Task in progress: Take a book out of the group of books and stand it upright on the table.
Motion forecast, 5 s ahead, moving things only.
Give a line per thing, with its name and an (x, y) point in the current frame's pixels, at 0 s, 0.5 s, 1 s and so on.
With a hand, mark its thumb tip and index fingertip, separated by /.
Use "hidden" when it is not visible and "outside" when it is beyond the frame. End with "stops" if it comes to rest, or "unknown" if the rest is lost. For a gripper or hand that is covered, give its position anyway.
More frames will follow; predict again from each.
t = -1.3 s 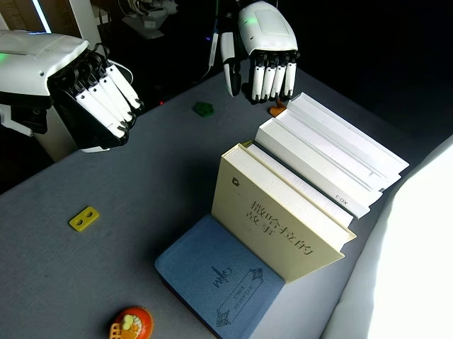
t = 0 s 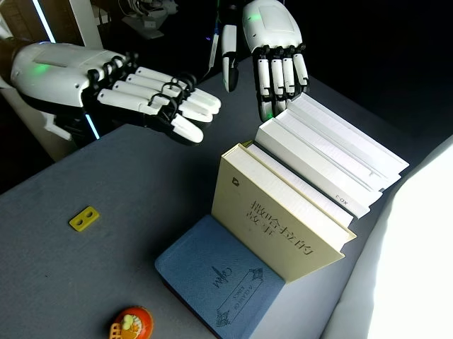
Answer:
black hardcover book: (279, 210) (279, 210) (279, 210) (279, 210) (279, 210) (278, 209) (272, 204) (259, 193) (243, 182) (232, 178) (230, 179)
left white robot hand: (166, 104)/(219, 105) (199, 103)/(258, 100) (227, 105)/(289, 101) (230, 120)/(290, 128) (230, 128)/(283, 141) (227, 128)/(274, 142) (214, 115)/(261, 132) (189, 98)/(236, 118) (166, 98)/(210, 119) (154, 108)/(196, 129) (151, 111)/(192, 131)
right white robot hand: (229, 90)/(267, 121) (236, 90)/(272, 115) (243, 91)/(276, 112) (248, 93)/(281, 116) (247, 94)/(281, 119) (247, 96)/(282, 120) (251, 99)/(292, 115) (250, 102)/(298, 113) (253, 103)/(302, 110) (268, 100)/(319, 108) (266, 98)/(319, 109)

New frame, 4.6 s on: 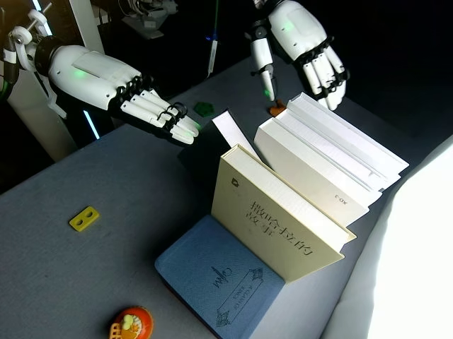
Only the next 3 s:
black hardcover book: (231, 179) (230, 179) (225, 186) (222, 189) stops
left white robot hand: (153, 109)/(195, 130) (151, 112)/(192, 131) (140, 102)/(180, 126) (137, 81)/(173, 112) (157, 61)/(206, 83) (179, 75)/(204, 104) (179, 83)/(180, 111)
right white robot hand: (273, 100)/(323, 108) (264, 98)/(318, 109) (251, 97)/(300, 111) (239, 92)/(290, 110) (233, 87)/(285, 110) (237, 84)/(273, 107) (238, 83)/(268, 92)

